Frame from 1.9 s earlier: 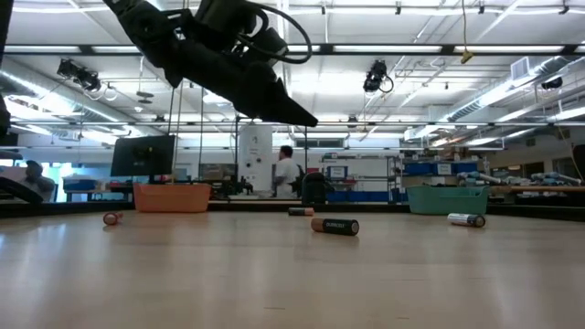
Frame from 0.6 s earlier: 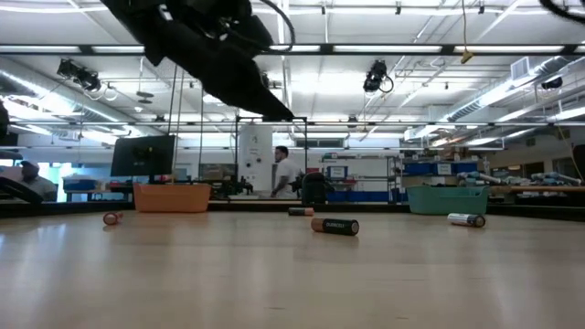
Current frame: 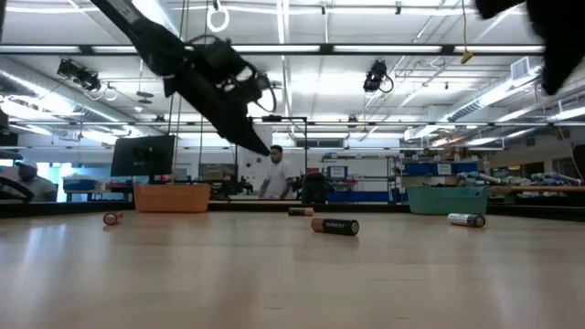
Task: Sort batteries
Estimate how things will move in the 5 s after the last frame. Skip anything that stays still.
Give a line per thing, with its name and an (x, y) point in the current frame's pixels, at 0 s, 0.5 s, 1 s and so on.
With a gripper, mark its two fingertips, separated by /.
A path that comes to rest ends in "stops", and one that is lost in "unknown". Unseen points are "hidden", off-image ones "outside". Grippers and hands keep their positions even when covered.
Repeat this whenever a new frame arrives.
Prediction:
robot's left gripper: (268, 154)/(268, 154) (276, 153)/(276, 153) (283, 136)/(283, 136) (282, 138)/(282, 138) (283, 137)/(283, 137) (285, 137)/(285, 137) (281, 141)/(281, 141) stops
robot's right gripper: (559, 94)/(559, 95) (363, 138)/(363, 138) (323, 164)/(323, 164) (312, 195)/(313, 196) (308, 196)/(309, 196) (307, 195)/(308, 195) (309, 182)/(310, 184) (309, 179)/(310, 181) (310, 183)/(311, 186) (306, 193)/(306, 193) (308, 209)/(308, 209)

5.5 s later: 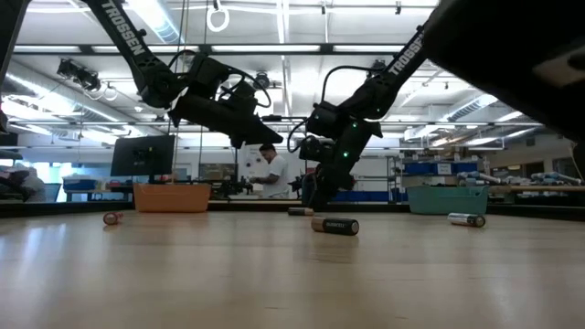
robot's left gripper: (282, 141)/(282, 141) (282, 140)/(282, 140) (282, 140)/(282, 140) (282, 140)/(282, 140) (282, 140)/(282, 140) (282, 140)/(282, 140) (284, 140)/(284, 140) (284, 145)/(284, 145) (279, 156)/(279, 156) (280, 156)/(280, 156) (282, 151)/(282, 151)
robot's right gripper: (308, 212)/(307, 212) (325, 187)/(325, 186) (413, 170)/(416, 170) (446, 201)/(451, 200) (444, 206)/(455, 204) (427, 167)/(429, 167) (373, 160)/(375, 161) (315, 181)/(319, 183) (300, 203)/(305, 202) (310, 215)/(312, 214) (322, 194)/(322, 194)

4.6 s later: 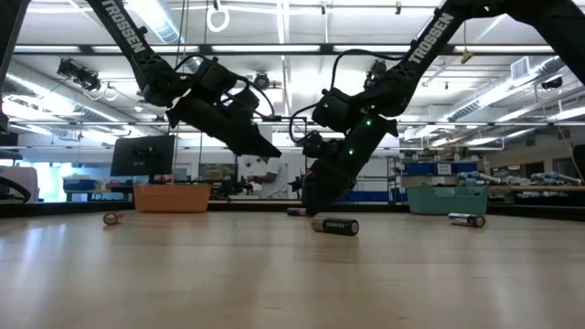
small black and copper battery: (299, 212) (292, 212) (290, 212) (300, 193) (309, 175) (319, 156) (315, 144) (311, 131) (309, 126) (308, 125) (299, 127)
robot's left gripper: (280, 155)/(280, 155) (282, 151)/(282, 151) (280, 155)/(280, 155) (279, 156)/(280, 155) (280, 156)/(280, 155) (282, 147)/(281, 146) (302, 133)/(299, 125) (305, 128)/(303, 119) (309, 122)/(308, 117) stops
robot's right gripper: (311, 216)/(312, 216) (321, 182)/(321, 182) (296, 197)/(303, 197) (289, 222)/(297, 221) (299, 212)/(301, 212) (323, 157)/(324, 157) (319, 135)/(321, 135) (318, 132)/(319, 132) (315, 129)/(316, 129) stops

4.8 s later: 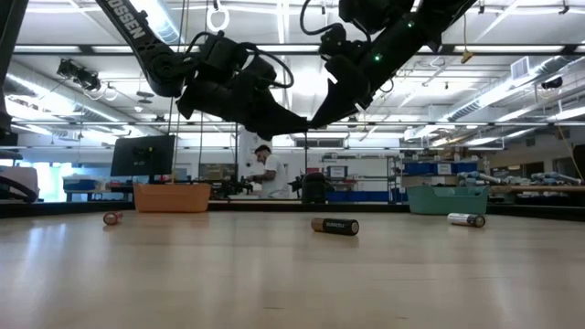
small black and copper battery: (307, 124) (287, 132) (267, 139) (250, 145) hidden hidden hidden hidden hidden hidden hidden
silver battery: (466, 220) (466, 220) (466, 220) (466, 220) (466, 220) (466, 220) (466, 220) (466, 220) (466, 220) (468, 220) (472, 209)
robot's left gripper: (308, 127)/(306, 123) (309, 123)/(309, 121) (299, 114)/(299, 113) (227, 149)/(229, 150) (182, 181)/(185, 182) (178, 199)/(181, 200) (179, 197)/(188, 198) (212, 157)/(212, 157) (249, 117)/(249, 116) (232, 126)/(232, 126) (237, 111)/(236, 111)
robot's right gripper: (313, 127)/(315, 127) (313, 126)/(314, 127) (322, 112)/(329, 112) (340, 123)/(346, 123) (341, 128)/(348, 128) (340, 127)/(347, 127) (345, 128)/(351, 128) (423, 172)/(433, 174) (447, 197)/(460, 198) (458, 225)/(471, 223) (465, 216)/(468, 215)

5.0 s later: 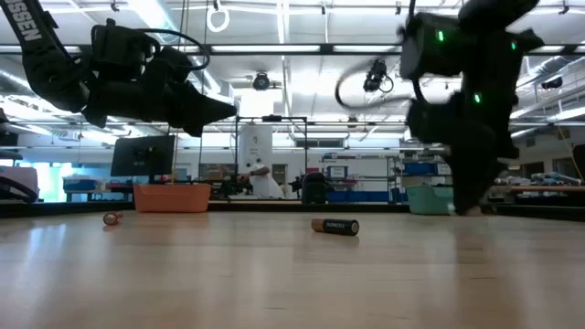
black and copper Duracell battery: (335, 227) (335, 227) (335, 227) (335, 227) (335, 227) (335, 227) (335, 227) (335, 227) (334, 227) (333, 227) (324, 205)
robot's left gripper: (237, 111)/(236, 111) (234, 122)/(234, 122) (239, 117)/(239, 117) (242, 113)/(242, 112) (242, 120)/(242, 120) (235, 136)/(235, 136) (233, 154)/(233, 154) (236, 150)/(236, 150) (235, 150)/(235, 150) (235, 149)/(234, 149) (244, 139)/(243, 139)
robot's right gripper: (465, 216)/(468, 215) (580, 110)/(583, 114) outside outside outside (542, 121)/(543, 122) (389, 158)/(392, 163) (350, 178)/(358, 184) (333, 225)/(343, 224) (342, 250)/(347, 247) (341, 199)/(343, 198)

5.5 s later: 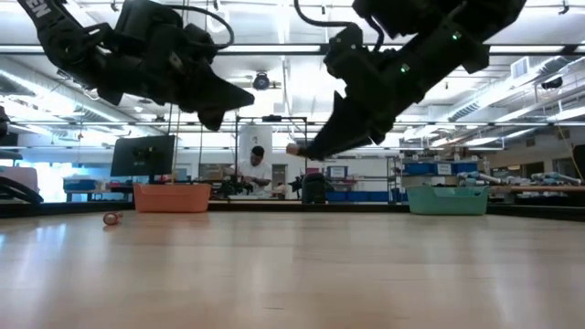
black and copper Duracell battery: (305, 152) (292, 133) (289, 130) (288, 129) (288, 127) (288, 126) (288, 126) (288, 126) (288, 127) (293, 135) (294, 137)
robot's left gripper: (254, 100)/(253, 100) (250, 115)/(245, 106) (262, 127)/(259, 113) (288, 134)/(283, 118) (289, 131)/(287, 123) (288, 128)/(286, 121) (291, 127)/(287, 110) (291, 126)/(289, 112) (291, 124)/(290, 118) (293, 120)/(289, 105) (291, 130)/(288, 114)
robot's right gripper: (310, 158)/(312, 159) (294, 137)/(296, 139) (290, 131)/(293, 133) (291, 132)/(293, 134) (290, 131)/(293, 133) (291, 131)/(293, 133) (291, 132)/(294, 134) (292, 133)/(294, 135) (293, 135)/(295, 137) (294, 137)/(296, 139) (299, 144)/(301, 146)

